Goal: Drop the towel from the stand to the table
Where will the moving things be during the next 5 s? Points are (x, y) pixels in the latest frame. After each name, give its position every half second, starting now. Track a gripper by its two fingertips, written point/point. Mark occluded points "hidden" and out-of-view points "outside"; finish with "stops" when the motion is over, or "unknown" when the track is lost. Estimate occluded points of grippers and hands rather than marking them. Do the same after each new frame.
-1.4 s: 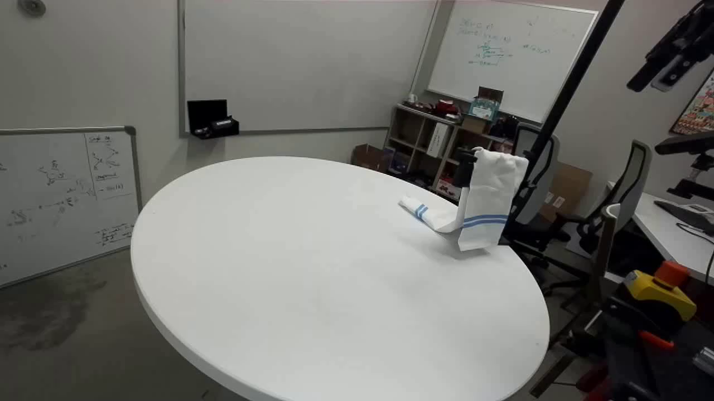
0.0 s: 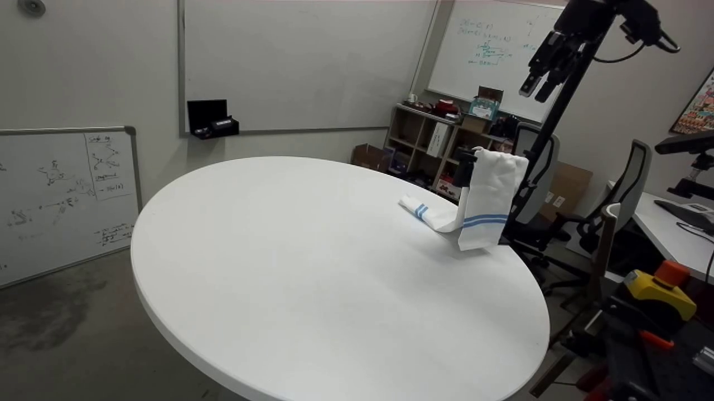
white towel with blue stripes: (477, 203) (477, 203) (477, 203) (477, 203) (477, 203) (477, 203) (481, 202) (477, 184) (473, 146) (488, 144) (503, 142)
gripper: (539, 101)/(524, 97) (521, 126)/(499, 125) (521, 143)/(497, 143) (517, 154)/(492, 153) (515, 158)/(490, 155) (507, 158)/(494, 156) (502, 155)/(499, 155) (492, 132)/(490, 132) (488, 78)/(487, 76) (498, 18)/(498, 16) outside

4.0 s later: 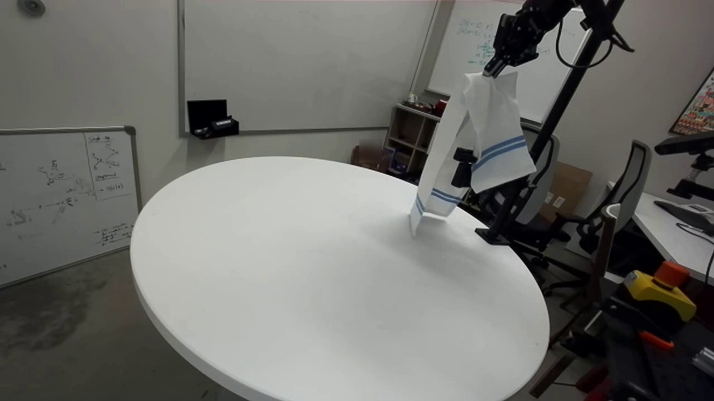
white towel with blue stripes: (473, 146) (488, 144) (503, 142) (520, 146) (528, 225) (486, 250) (459, 265) (449, 277) (450, 281) (449, 296) (448, 300)
gripper: (488, 78)/(487, 76) (498, 18)/(498, 16) outside (567, 24)/(568, 21) (563, 121)/(565, 120) (517, 166)/(517, 167) (485, 188)/(485, 189) (480, 212)/(479, 213) (480, 215)/(479, 218) (483, 208)/(478, 223) (485, 203)/(477, 224)

